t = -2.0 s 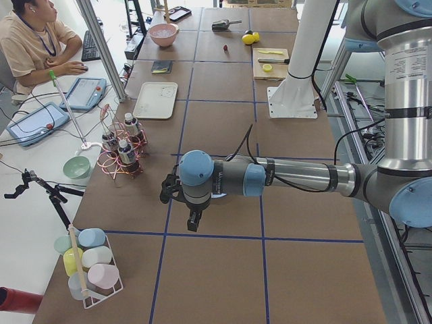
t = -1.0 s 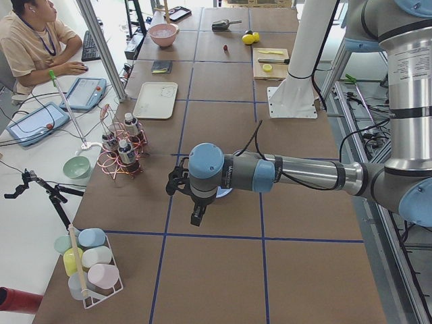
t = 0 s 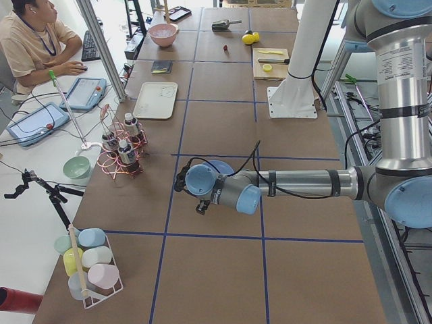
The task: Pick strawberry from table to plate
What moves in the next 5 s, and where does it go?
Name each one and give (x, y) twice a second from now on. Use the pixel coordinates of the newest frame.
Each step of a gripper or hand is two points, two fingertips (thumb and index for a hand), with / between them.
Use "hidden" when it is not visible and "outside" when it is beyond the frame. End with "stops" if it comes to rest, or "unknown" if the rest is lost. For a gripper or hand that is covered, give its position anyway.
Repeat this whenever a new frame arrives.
blue plate: (214, 179) (214, 179) (214, 179) (214, 177) (215, 174) (217, 166) (221, 152) (223, 136) (218, 105) (218, 100) (218, 96)
robot's left gripper: (205, 207)/(215, 186) (208, 199)/(217, 181) (211, 204)/(219, 187) (213, 205)/(220, 190) (214, 199)/(219, 188) (215, 187)/(216, 184) (215, 179)/(215, 179) (216, 155)/(216, 154) (215, 125)/(215, 125) (219, 109)/(219, 108) (219, 108)/(219, 107)

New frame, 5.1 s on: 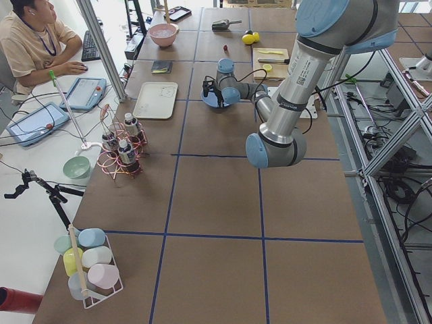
hand on the left: (80, 64)/(86, 67) (80, 64)/(86, 67) (78, 62)/(85, 66) (73, 57)/(79, 59) (68, 51)/(74, 52) (60, 51)/(67, 53) (50, 53)/(59, 57) (45, 54)/(54, 59) (44, 54)/(53, 59) stops
hand on the right: (49, 59)/(46, 64) (49, 59)/(46, 64) (49, 59)/(46, 64) (49, 58)/(45, 63) (49, 56)/(45, 62) (49, 55)/(47, 62) (49, 53)/(50, 62) (49, 52)/(52, 62) (49, 52)/(54, 61) (49, 51)/(56, 60) (46, 51)/(51, 58)
robot's left gripper: (219, 108)/(219, 108) (222, 109)/(222, 108) (222, 113)/(222, 105) (221, 105)/(221, 95) (218, 100)/(218, 89) (218, 99)/(218, 87) (218, 99)/(218, 88) (218, 99)/(218, 88) (218, 100)/(218, 88) (218, 99)/(218, 88) (213, 103)/(214, 90)
robot's right gripper: (222, 9)/(222, 5) (222, 9)/(222, 5) (222, 9)/(222, 5) (222, 12)/(222, 9) (223, 23)/(224, 19) (225, 37)/(227, 32) (227, 48)/(228, 42) (226, 51)/(227, 45) (225, 50)/(226, 48) (225, 50)/(225, 47) (221, 49)/(222, 48)

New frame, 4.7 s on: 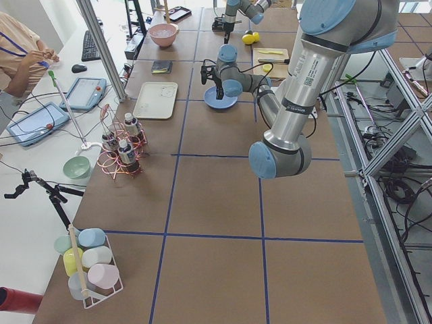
hand on the left: (43, 53)/(52, 59) (40, 52)/(49, 57) (37, 51)/(45, 55) (36, 50)/(44, 54) (35, 50)/(43, 54) (33, 50)/(41, 54) (29, 51)/(37, 56) (29, 50)/(36, 55) (29, 49)/(37, 53) stops
hand on the right: (49, 51)/(57, 60) (44, 50)/(46, 57) (39, 49)/(35, 53) (38, 48)/(33, 52) (38, 48)/(34, 53) (37, 46)/(34, 55) (36, 43)/(34, 58) (35, 42)/(33, 59) (34, 42)/(32, 58) (34, 43)/(32, 56) (34, 44)/(32, 54)
robot's left gripper: (218, 99)/(217, 87) (208, 107)/(210, 95) (197, 126)/(202, 114) (190, 148)/(200, 136) (187, 152)/(198, 139) (187, 152)/(198, 139) (187, 152)/(198, 139) (187, 152)/(198, 139) (187, 153)/(198, 139) (184, 157)/(197, 143) (173, 172)/(187, 158)
robot's right gripper: (224, 48)/(224, 46) (217, 53)/(219, 52) (216, 67)/(218, 66) (215, 84)/(218, 82) (213, 94)/(215, 92) (213, 96)/(216, 94) (214, 98)/(217, 95) (214, 98)/(217, 95) (213, 96)/(219, 90) (217, 70)/(223, 64) (218, 42)/(221, 36)

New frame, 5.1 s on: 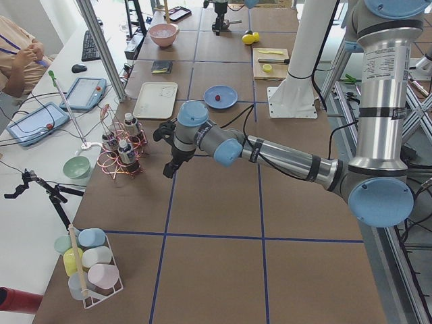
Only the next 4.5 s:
robot's left gripper: (170, 177)/(185, 162) (165, 196)/(180, 179) (166, 206)/(180, 186) (176, 220)/(189, 198) (167, 223)/(182, 201) (170, 225)/(186, 204) (175, 228)/(189, 207) (175, 226)/(187, 203) stops
robot's right gripper: (217, 34)/(220, 29) (218, 13)/(218, 7) (223, 4)/outside stops

